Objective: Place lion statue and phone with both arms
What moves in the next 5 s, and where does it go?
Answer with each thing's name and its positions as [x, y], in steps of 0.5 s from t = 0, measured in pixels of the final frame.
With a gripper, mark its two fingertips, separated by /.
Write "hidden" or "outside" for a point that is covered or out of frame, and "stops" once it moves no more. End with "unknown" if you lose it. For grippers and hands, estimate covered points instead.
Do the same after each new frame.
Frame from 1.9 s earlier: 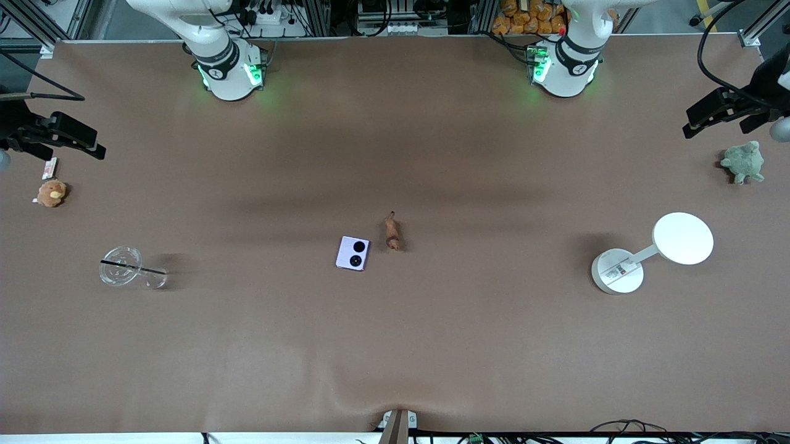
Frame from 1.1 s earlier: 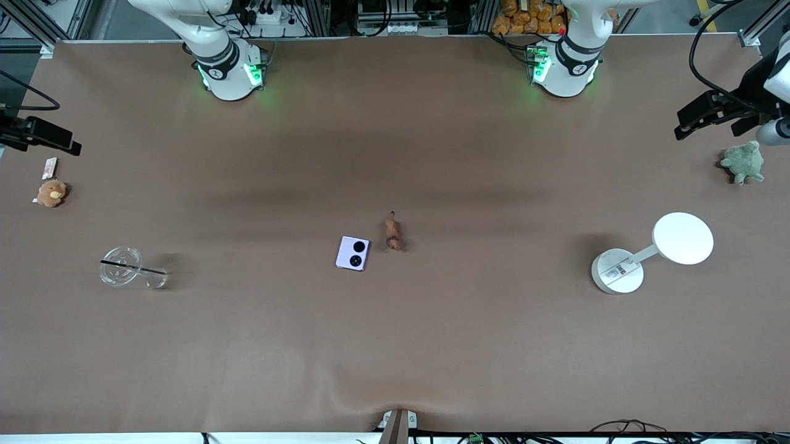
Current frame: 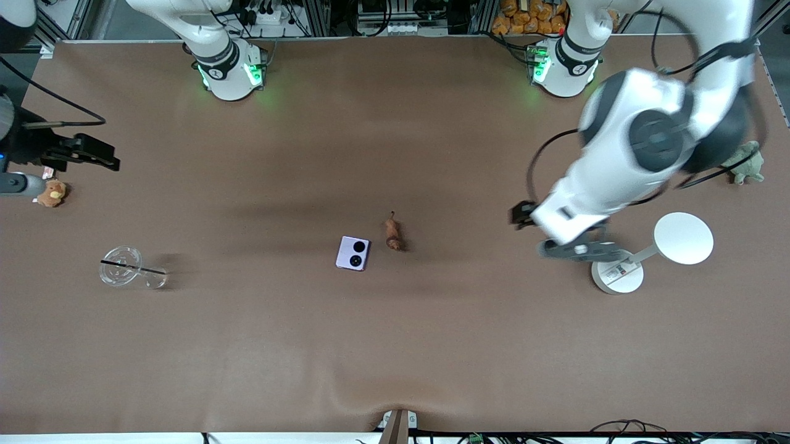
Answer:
brown lion statue: [393, 233] [393, 233] [393, 233] hidden hidden hidden hidden hidden [570, 277] [572, 274] [574, 265]
robot's left gripper: [516, 228]/[559, 231] [435, 244]/[474, 241] [393, 249]/[428, 244] [379, 252]/[412, 247] [379, 251]/[404, 246] [382, 248]/[394, 245] [441, 283]/[455, 281] [506, 303]/[521, 303] [545, 308]/[559, 309] [553, 296]/[566, 298] [564, 284]/[577, 285]
robot's right gripper: [70, 167]/[118, 166] [94, 182]/[143, 177] [123, 205]/[168, 198] [143, 210]/[186, 207] [150, 209]/[191, 211] [160, 209]/[200, 215] [165, 209]/[205, 215] [203, 221]/[242, 225] [274, 253]/[308, 252] [320, 251]/[353, 249] [322, 255]/[354, 257]

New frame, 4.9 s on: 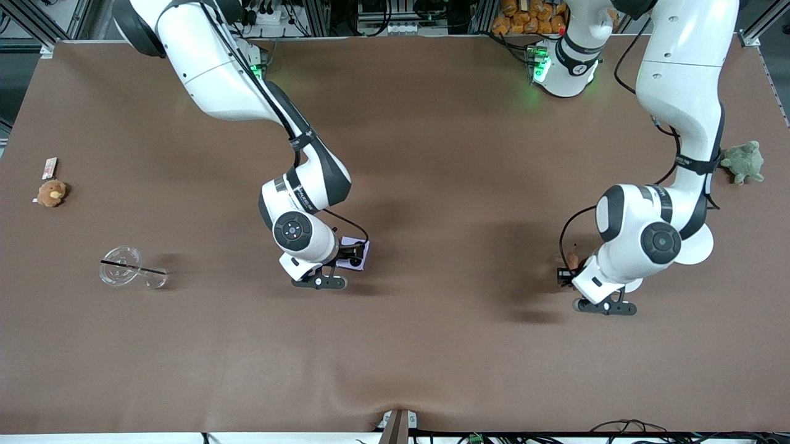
lavender flip phone: [353, 253] [353, 253] [353, 253] [353, 253] [352, 255] [319, 267] [241, 275] [191, 272] [198, 269] stops
robot's left gripper: [563, 285]/[576, 286] [565, 281]/[578, 282] [577, 284]/[590, 285] [579, 287]/[592, 288] [578, 291]/[591, 291] [567, 289]/[600, 290] [572, 285]/[609, 288] [592, 280]/[633, 283] [635, 254]/[684, 258] [682, 237]/[735, 239] [720, 212]/[775, 211]
robot's right gripper: [322, 254]/[354, 256] [331, 253]/[362, 256] [337, 253]/[368, 257] [344, 252]/[375, 255] [345, 252]/[372, 255] [312, 268]/[340, 271] [226, 274]/[257, 273] [176, 272]/[205, 271] [184, 269]/[212, 268] [185, 267]/[213, 266] [177, 274]/[210, 272]

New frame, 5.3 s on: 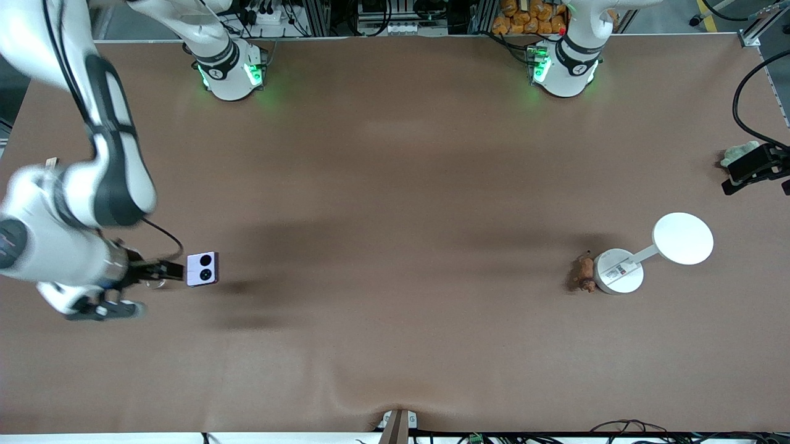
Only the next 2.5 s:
robot's left gripper: [727, 193]/[783, 192] [719, 170]/[774, 170] [707, 146]/[759, 147] [706, 150]/[758, 148] [684, 150]/[736, 148] [671, 149]/[723, 148]
robot's right gripper: [138, 278]/[178, 275] [54, 187]/[105, 186] [29, 155]/[78, 160] [26, 145]/[76, 150] stops

